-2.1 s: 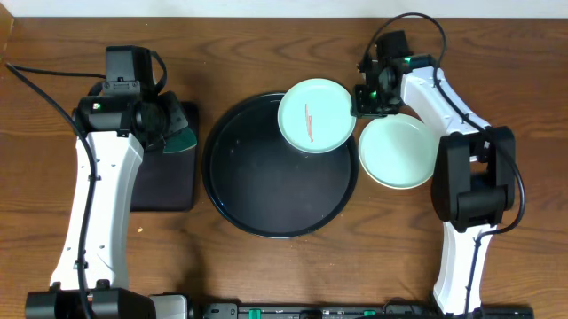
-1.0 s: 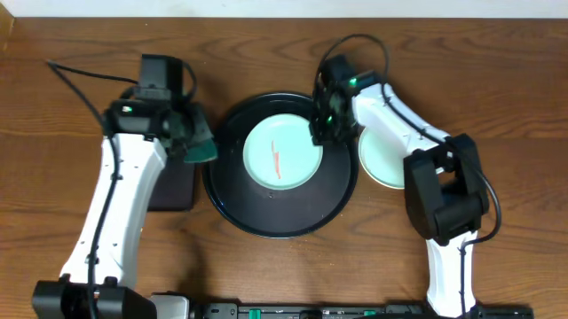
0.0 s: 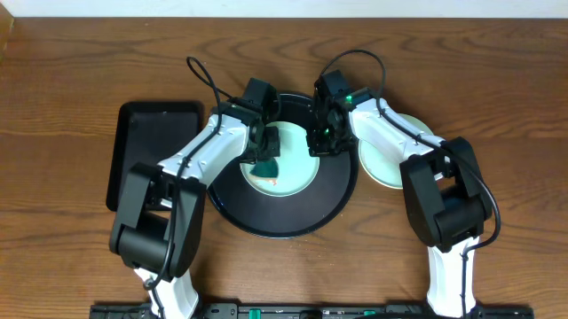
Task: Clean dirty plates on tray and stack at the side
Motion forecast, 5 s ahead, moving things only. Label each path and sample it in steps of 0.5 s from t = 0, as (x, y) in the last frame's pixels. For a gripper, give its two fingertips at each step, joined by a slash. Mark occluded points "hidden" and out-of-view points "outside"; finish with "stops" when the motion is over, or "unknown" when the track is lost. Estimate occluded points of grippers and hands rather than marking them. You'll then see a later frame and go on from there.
mint green plate with red smear: (280, 159) (280, 159) (279, 159) (279, 160) (278, 161) (278, 163) (278, 162) (291, 138) (287, 131) (318, 122) (400, 127)
green sponge: (265, 159) (274, 147) (274, 161) (268, 160) (229, 147) (190, 135) (174, 134) stops
robot's left gripper: (265, 153)/(268, 152) (275, 136)/(277, 136) (268, 159)/(270, 159) (277, 148)/(279, 148) (247, 145)/(249, 145) (186, 116)/(188, 115) (160, 122)/(163, 121) stops
robot's right gripper: (315, 153)/(315, 153) (315, 153)/(315, 153) (314, 153)/(314, 153) (314, 153)/(314, 153) (312, 154)/(312, 154) (313, 155)/(313, 155) (311, 141)/(311, 141) (314, 124)/(314, 124) (317, 130)/(317, 130) (358, 117)/(358, 117) (458, 132)/(458, 132)

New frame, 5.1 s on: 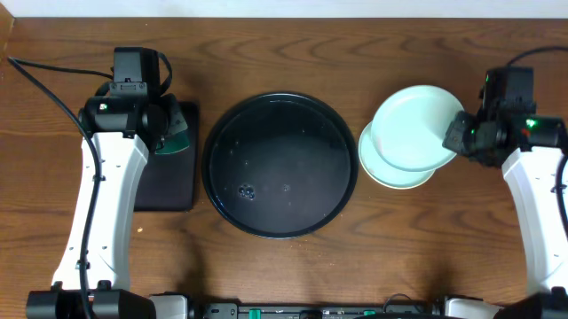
mint green plate with red smear: (418, 128) (404, 152) (401, 151) stops
green sponge: (172, 135) (172, 136) (170, 144) (168, 153) (167, 159) stops
robot's left gripper: (160, 123)/(163, 122) (160, 124)/(163, 123) (161, 124)/(163, 123) (161, 145)/(163, 145) (156, 160)/(179, 154) (130, 127)/(165, 116) stops
robot's right gripper: (461, 142)/(461, 142) (440, 166)/(442, 168) (405, 145)/(442, 158) (374, 133)/(418, 137) (375, 138)/(419, 141) (402, 126)/(451, 132) (423, 150)/(477, 153) (448, 138)/(506, 146) (427, 166)/(481, 163) (411, 179)/(459, 172) (402, 185)/(447, 179)

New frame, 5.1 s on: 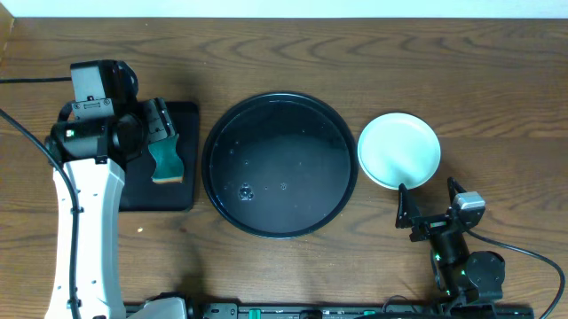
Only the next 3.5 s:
robot's left gripper: (130, 127)/(166, 116) (130, 127)/(166, 116) (124, 115)/(160, 104) (138, 143)/(174, 139) (154, 178)/(190, 177) (151, 183)/(187, 181) stops

